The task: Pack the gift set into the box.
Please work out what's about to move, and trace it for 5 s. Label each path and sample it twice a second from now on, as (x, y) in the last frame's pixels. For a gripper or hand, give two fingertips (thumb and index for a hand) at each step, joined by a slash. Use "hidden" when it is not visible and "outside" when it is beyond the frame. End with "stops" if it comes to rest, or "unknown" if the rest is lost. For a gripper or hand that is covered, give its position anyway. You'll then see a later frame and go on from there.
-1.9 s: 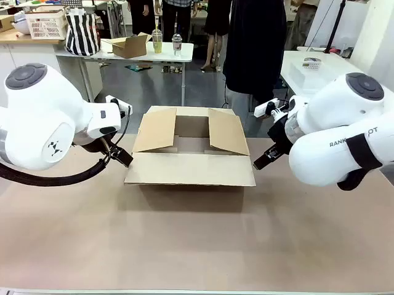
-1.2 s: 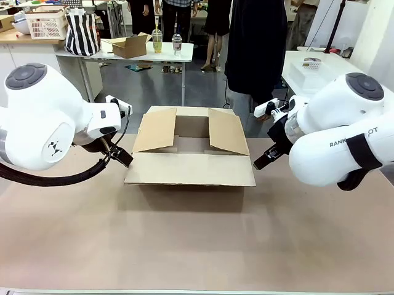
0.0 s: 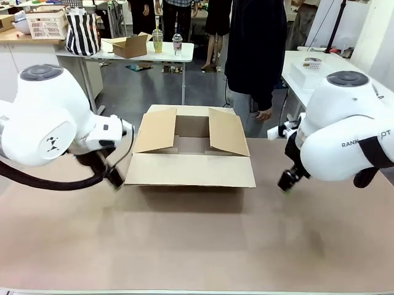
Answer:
hand on the left: (270, 117)/(259, 120) (270, 117)/(259, 121) (271, 117)/(260, 120) (272, 116)/(261, 120) (299, 89)/(291, 95) outside outside outside (311, 35)/(321, 43) (313, 37)/(321, 44) (316, 38)/(321, 46)
robot's left gripper: (118, 189)/(98, 173) (109, 155)/(94, 128) (111, 160)/(96, 133) (131, 132)/(118, 113) (129, 92)/(123, 100) (131, 101)/(124, 105) (174, 94)/(154, 111) (170, 112)/(144, 112) (172, 113)/(146, 113) (182, 120)/(156, 119) (179, 125)/(154, 119)
robot's right gripper: (305, 178)/(284, 192) (307, 135)/(279, 144) (307, 136)/(278, 143) (293, 125)/(274, 108) (294, 81)/(307, 41) (290, 96)/(296, 59) (292, 95)/(299, 58) stops

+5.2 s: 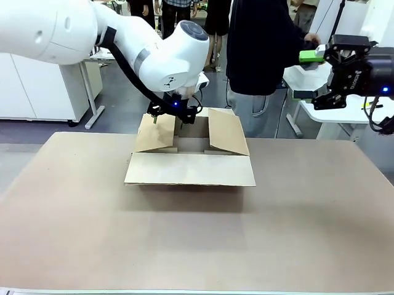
hand on the left: (317, 39)/(321, 47) (321, 68)/(321, 76) (318, 68)/(317, 75) (313, 68)/(311, 75) (356, 97)/(364, 104) outside outside outside outside outside outside
robot's left gripper: (182, 128)/(157, 122) (173, 129)/(148, 121) (164, 115)/(139, 106) (145, 102)/(117, 96) (130, 97)/(100, 98) (120, 108)/(94, 115) (115, 113)/(93, 125) stops
robot's right gripper: (293, 95)/(299, 59) (293, 95)/(299, 59) (293, 95)/(299, 59) (293, 96)/(299, 59) (293, 95)/(299, 59) (293, 95)/(299, 59) (293, 95)/(299, 59) (292, 91)/(299, 55) (256, 86)/(243, 63) (232, 111)/(208, 103) (223, 115)/(199, 109)

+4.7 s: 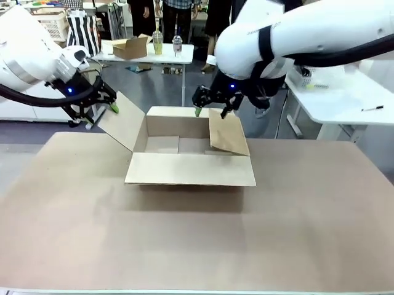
robot's right gripper: (221, 117)/(197, 114) (233, 120)/(207, 118) (247, 116)/(220, 125) (226, 118)/(202, 125) (237, 115)/(214, 124) (258, 106)/(232, 115) (267, 117)/(240, 124) (268, 115)/(240, 119) (291, 126)/(264, 121) (284, 144)/(264, 132) (286, 144)/(265, 133)

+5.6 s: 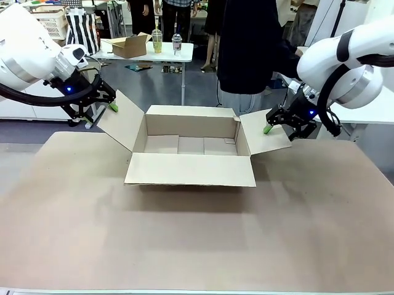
white plastic gift set basket: (305, 73) (295, 75) (285, 77) (247, 80) (218, 82) (203, 101) (191, 133) (191, 141) stops
hand on the left: outside outside (269, 73)/(269, 85) (220, 73)/(219, 85) (184, 70)/(180, 81) (165, 89)/(159, 97) (152, 123)/(145, 128) (153, 133)/(145, 137) (156, 128)/(144, 139) outside outside
hand on the right: (299, 54)/(305, 58) (292, 58)/(298, 61) (286, 62)/(291, 64) (264, 69)/(271, 71) (249, 73)/(256, 77) (240, 92)/(247, 100) (232, 124)/(238, 133) (231, 132)/(237, 139) (228, 126)/(236, 138) outside outside

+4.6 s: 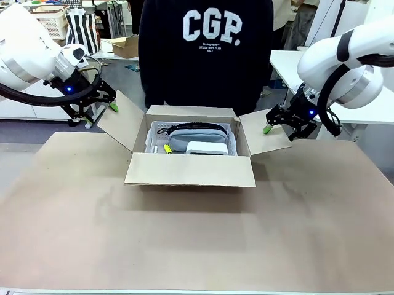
hand on the left: outside outside outside outside outside outside (142, 130)/(138, 138) (133, 95)/(131, 108) (149, 111)/(152, 118) (151, 113)/(155, 120) (153, 113)/(147, 123)
hand on the right: outside outside outside outside outside outside outside outside (249, 101)/(257, 109) (238, 112)/(244, 117) (231, 116)/(240, 123)
robot's left gripper: (117, 111)/(93, 122) (117, 111)/(93, 122) (117, 111)/(93, 122) (117, 111)/(93, 122) (106, 74)/(85, 90) (50, 67)/(48, 92) (65, 64)/(59, 87) stops
robot's right gripper: (286, 143)/(265, 133) (286, 143)/(265, 133) (286, 143)/(265, 133) (286, 143)/(265, 133) (303, 109)/(286, 89) (332, 107)/(330, 73) (326, 99)/(323, 65) stops

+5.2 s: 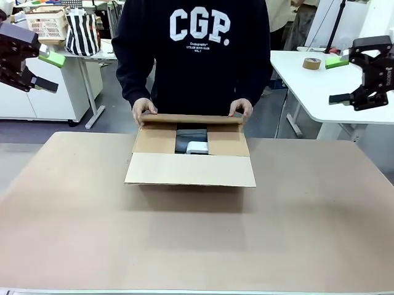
brown cardboard box: (191, 147) (191, 148) (191, 148) (191, 148) (190, 153) (190, 160) (196, 168) (203, 181) stops
hand on the left: (155, 113)/(142, 125) (143, 133)/(129, 153) (139, 132)/(143, 152) (164, 130)/(157, 146) (169, 131)/(151, 148) (169, 125)/(146, 136) (177, 128)/(157, 135) (179, 139)/(158, 146) (179, 139)/(158, 147) (179, 139)/(158, 146) (178, 140)/(159, 144)
hand on the right: (230, 116)/(243, 124) (195, 121)/(203, 127) (194, 122)/(203, 127) (194, 122)/(203, 127) (204, 128)/(214, 134) (217, 131)/(232, 137) (218, 127)/(235, 133) (219, 133)/(232, 141) (215, 127)/(222, 138) stops
robot's left gripper: (63, 64)/(57, 87) (63, 64)/(57, 87) (63, 64)/(57, 87) (63, 64)/(57, 87) (63, 64)/(57, 87) (63, 64)/(57, 87) (63, 64)/(57, 87) (63, 64)/(57, 87) (63, 64)/(57, 87) (64, 64)/(57, 87) (111, 92)/(110, 86)
robot's right gripper: (328, 100)/(325, 66) (328, 100)/(325, 66) (328, 101)/(325, 66) (328, 101)/(325, 66) (328, 101)/(325, 66) (328, 101)/(325, 66) (328, 101)/(325, 66) (328, 101)/(325, 66) (328, 100)/(325, 66) (327, 101)/(324, 66) (287, 114)/(281, 105)

